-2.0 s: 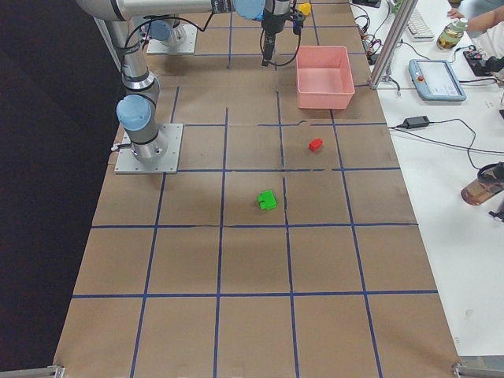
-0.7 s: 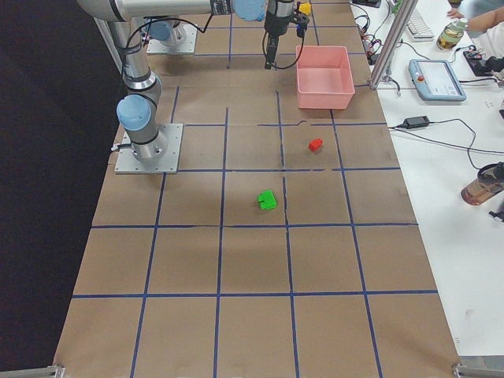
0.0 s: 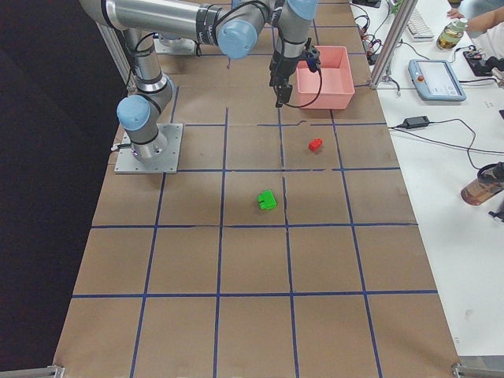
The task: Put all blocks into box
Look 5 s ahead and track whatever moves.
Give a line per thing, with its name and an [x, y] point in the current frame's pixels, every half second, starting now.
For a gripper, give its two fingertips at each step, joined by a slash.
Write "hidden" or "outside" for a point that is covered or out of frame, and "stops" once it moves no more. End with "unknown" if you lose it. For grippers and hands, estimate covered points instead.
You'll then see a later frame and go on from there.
green block: [267, 200] [267, 200] [267, 200] [267, 200] [267, 201] [266, 201] [269, 197] [273, 191] [274, 192] [272, 196] [271, 199]
blue block: hidden [255, 14] [255, 14] [255, 14] [262, 9] [269, 3] [274, 9] [277, 21] [279, 25] stops
robot's left gripper: outside outside [263, 3]/[256, 10] [260, 11]/[254, 18] [260, 12]/[256, 17] [266, 2]/[264, 6] outside [308, 3]/[308, 3] outside/[305, 7] outside/[292, 5] outside
robot's right gripper: [273, 86]/[278, 106] [272, 134]/[285, 154] [274, 174]/[286, 194] [268, 190]/[277, 209] [266, 190]/[273, 210] [260, 191]/[267, 211] [260, 194]/[265, 209] [267, 187]/[273, 202] [268, 182]/[274, 197] [267, 187]/[273, 203] [270, 186]/[277, 207]

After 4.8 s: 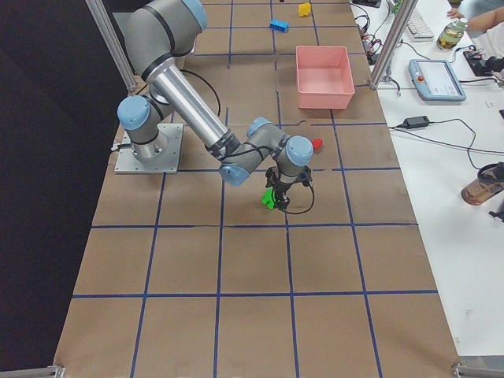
robot's right gripper: [269, 187]/[276, 207] [277, 176]/[285, 196] [284, 120]/[289, 139] [279, 73]/[281, 89] [278, 50]/[277, 64] [275, 45]/[275, 59] stops

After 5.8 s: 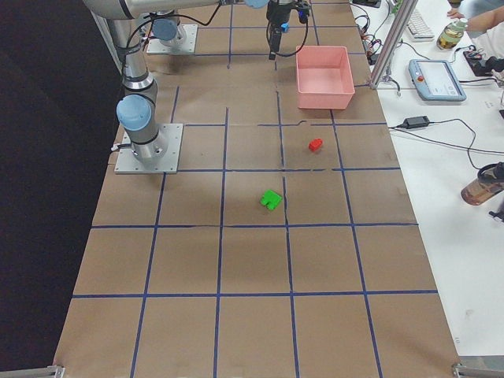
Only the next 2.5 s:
robot's left gripper: outside outside outside/[280, 6] [286, 13]/[278, 21] [286, 20]/[279, 27] [285, 21]/[282, 24]

